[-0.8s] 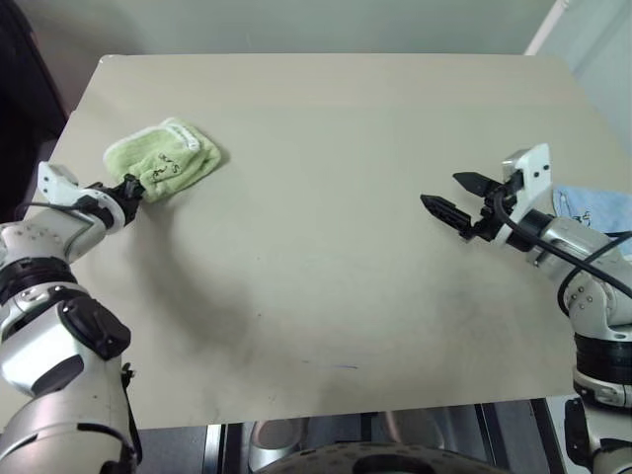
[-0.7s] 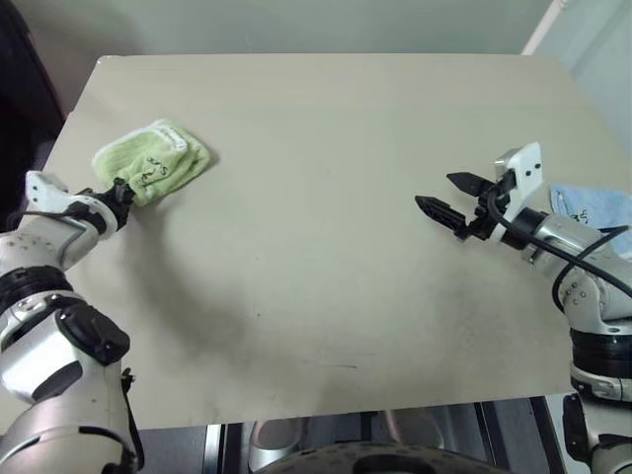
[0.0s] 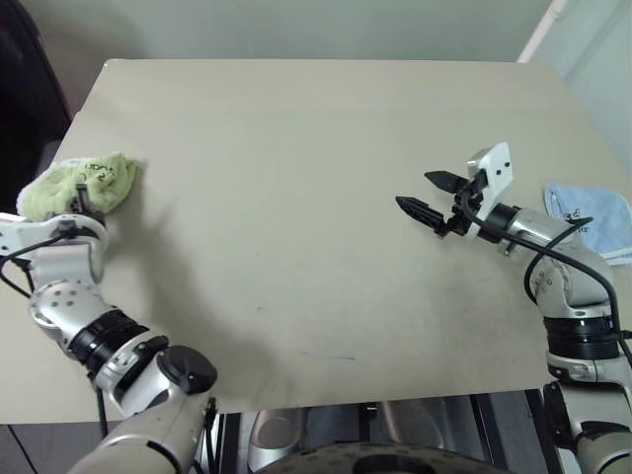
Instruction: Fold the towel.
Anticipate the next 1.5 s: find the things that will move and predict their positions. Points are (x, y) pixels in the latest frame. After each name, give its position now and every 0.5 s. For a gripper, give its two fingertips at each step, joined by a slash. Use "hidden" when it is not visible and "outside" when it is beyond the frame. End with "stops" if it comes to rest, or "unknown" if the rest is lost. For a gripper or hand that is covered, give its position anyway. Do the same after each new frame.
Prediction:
green towel: (77, 189) (87, 193) (89, 196) (92, 199)
left gripper: (81, 185)/(83, 196) (131, 185)/(133, 195) (173, 184)/(175, 194) (214, 183)/(217, 193)
right gripper: (424, 174)/(396, 198) (427, 176)/(399, 200) (432, 178)/(402, 203) (436, 180)/(406, 205)

